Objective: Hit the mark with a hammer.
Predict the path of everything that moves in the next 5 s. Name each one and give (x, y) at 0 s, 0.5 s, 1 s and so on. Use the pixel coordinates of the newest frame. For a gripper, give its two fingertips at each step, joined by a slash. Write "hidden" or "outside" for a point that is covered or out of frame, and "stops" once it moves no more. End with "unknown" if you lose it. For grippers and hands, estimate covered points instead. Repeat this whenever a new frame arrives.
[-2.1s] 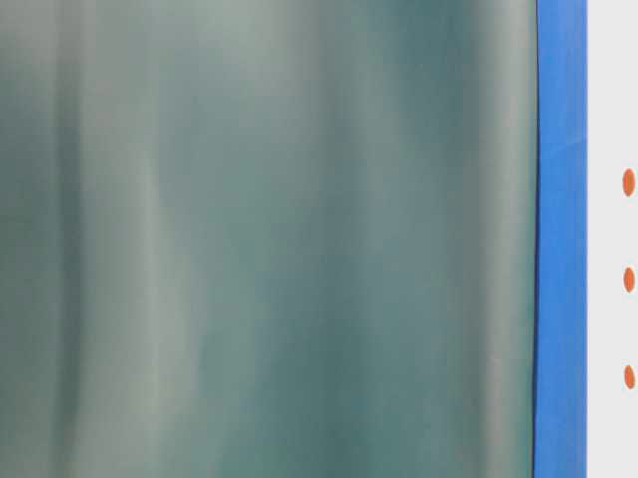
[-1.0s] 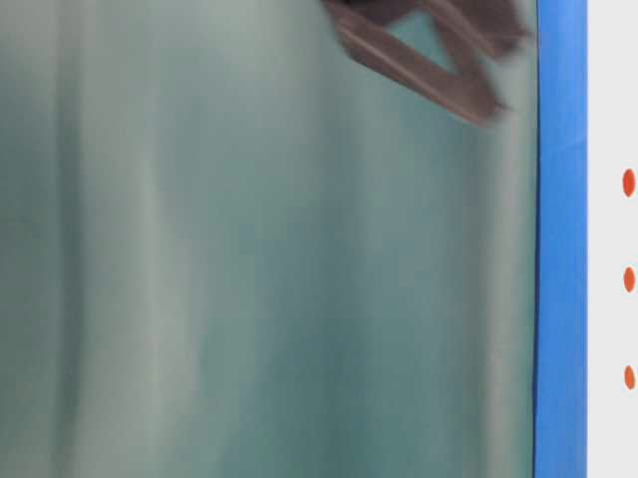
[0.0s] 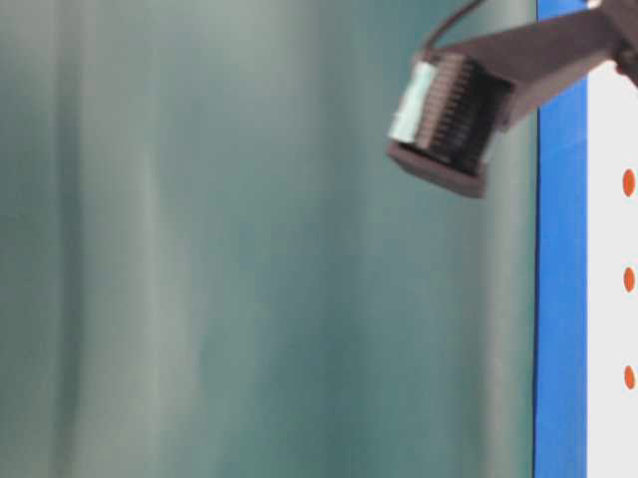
wooden mallet: hidden hidden (608, 329) (500, 325) (438, 318) (396, 312) (354, 305) (346, 304) (351, 303) stops
right gripper: outside outside (636, 254)/(620, 251) (526, 248)/(509, 251) (463, 256)/(440, 260) (421, 268)/(389, 271) (378, 280)/(337, 282) (370, 283)/(328, 285) (374, 282)/(333, 285) stops

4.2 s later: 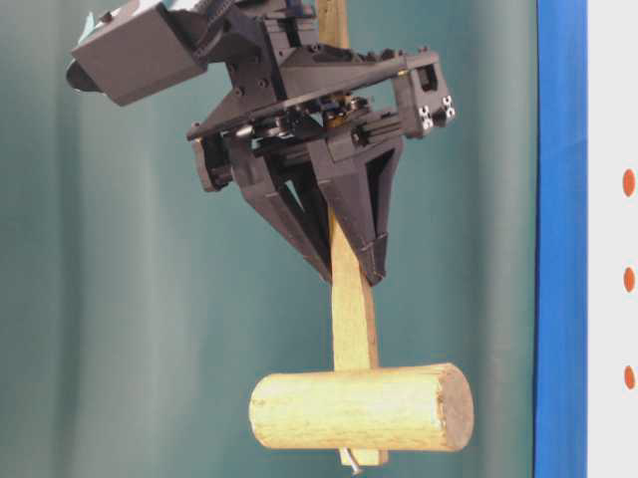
wooden mallet: (353, 302) (353, 302) (354, 303) (354, 304) (371, 313) (407, 322) (409, 328) (407, 329) (404, 329) (435, 318) (369, 239)
right gripper: (377, 282)/(336, 285) (377, 282)/(337, 285) (378, 282)/(337, 285) (379, 282)/(338, 286) (401, 279)/(341, 288) (403, 246)/(349, 264) (429, 243)/(384, 252) (459, 246)/(424, 251) (460, 249)/(437, 255) (473, 225)/(454, 233) (421, 148)/(404, 155)
left gripper: outside outside outside (300, 350)/(329, 355) (312, 353)/(339, 358) (353, 375)/(358, 382) (353, 384)/(351, 389) (349, 386)/(346, 389) (348, 386)/(344, 388) (341, 423)/(334, 402) outside

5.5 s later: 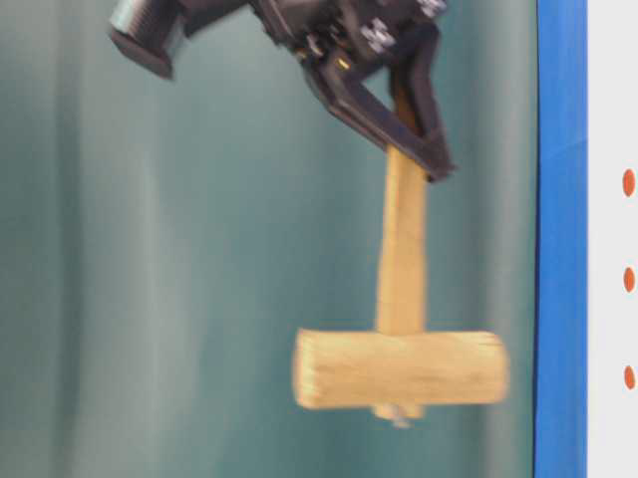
wooden mallet: (402, 269) (538, 273) (404, 233) (494, 199) (533, 169) (498, 146) (463, 122) (529, 119) (398, 127) (408, 199) (421, 273)
right gripper: (448, 173)/(432, 180) (601, 177)/(584, 181) (453, 149)/(438, 153) (555, 102)/(539, 106) (595, 62)/(579, 66) (547, 33)/(531, 36) (499, 3)/(484, 6) outside (455, 12)/(439, 21) (464, 93)/(448, 101) (474, 176)/(458, 183)

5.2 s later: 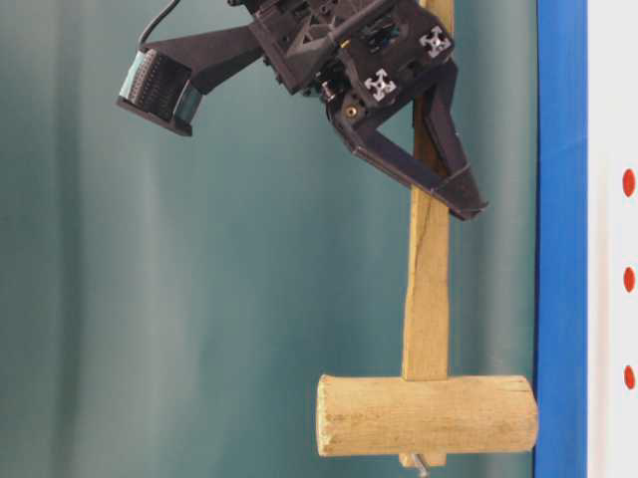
wooden mallet: (427, 304) (427, 304) (427, 304) (428, 303) (430, 302) (442, 314) (454, 325) (464, 334) (465, 334) (468, 324) (476, 278)
right gripper: (478, 211)/(463, 218) (478, 211)/(463, 218) (479, 211)/(463, 218) (480, 210)/(464, 217) (482, 209)/(465, 217) (494, 220)/(463, 229) (506, 231)/(460, 242) (515, 239)/(462, 251) (513, 240)/(479, 248) (505, 227)/(480, 232) (496, 168)/(475, 173)
left gripper: outside (368, 435)/(359, 429) (371, 382)/(362, 374) (376, 377)/(367, 370) (381, 372)/(372, 366) (385, 378)/(391, 384) (390, 385)/(410, 402) (393, 390)/(424, 415) (396, 389)/(428, 415) (393, 397)/(451, 430) outside

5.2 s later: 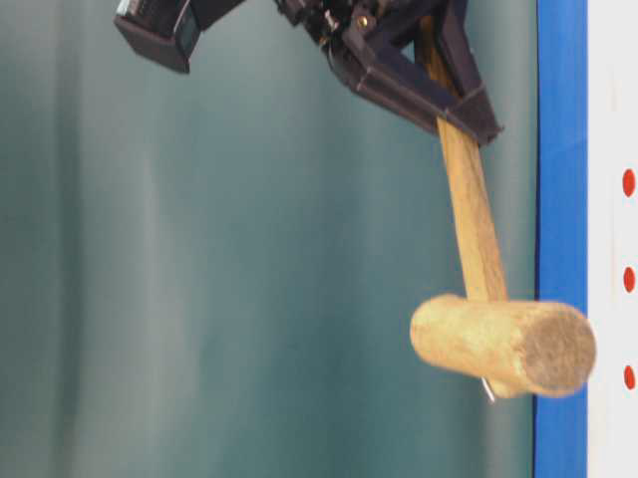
wooden mallet: (480, 254) (474, 230) (520, 253) hidden hidden hidden hidden hidden hidden hidden hidden
right gripper: (493, 136)/(474, 142) (488, 108)/(469, 114) (538, 73)/(518, 82) outside outside outside outside outside outside outside outside

